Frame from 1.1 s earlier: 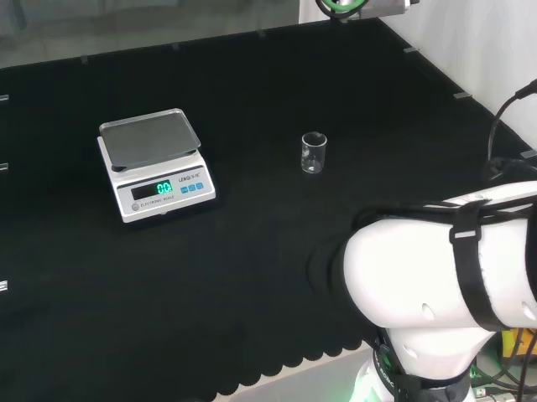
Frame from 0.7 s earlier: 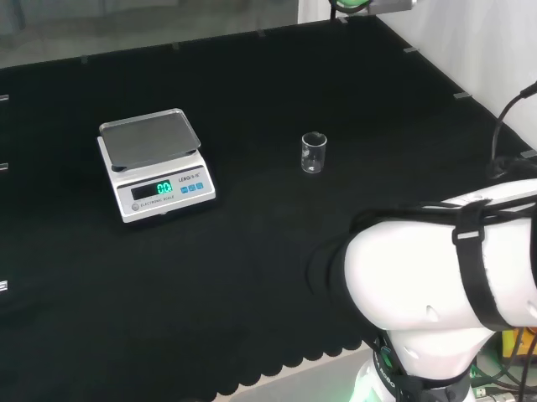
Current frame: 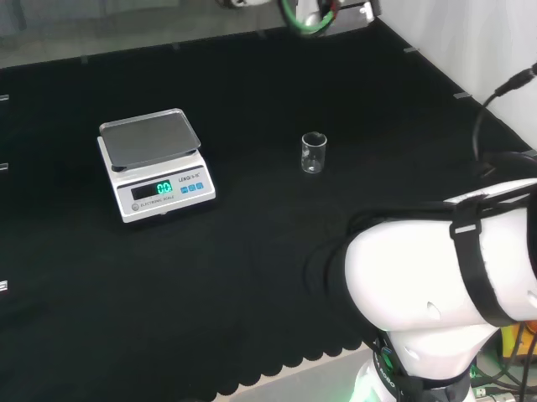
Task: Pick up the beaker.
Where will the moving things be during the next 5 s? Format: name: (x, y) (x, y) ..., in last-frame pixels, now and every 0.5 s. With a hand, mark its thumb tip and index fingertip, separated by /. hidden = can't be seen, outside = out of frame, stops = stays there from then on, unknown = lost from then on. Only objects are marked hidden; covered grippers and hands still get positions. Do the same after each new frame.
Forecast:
white robot hand: (222, 2)/(323, 12) (213, 18)/(309, 29) (231, 38)/(318, 45) (242, 54)/(322, 60) (255, 68)/(329, 74) (269, 83)/(336, 90) (274, 107)/(335, 113) (276, 120)/(335, 125) (280, 133)/(337, 137) (282, 145)/(334, 144) (287, 154)/(331, 149)

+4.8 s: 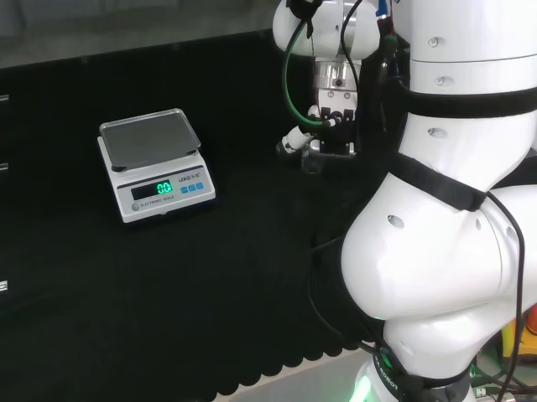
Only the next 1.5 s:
small glass beaker: (313, 152) (313, 154) (312, 153) (310, 142)
white robot hand: (283, 152)/(332, 148) (293, 155)/(328, 149) (296, 156)/(325, 149) (294, 144)/(324, 139)

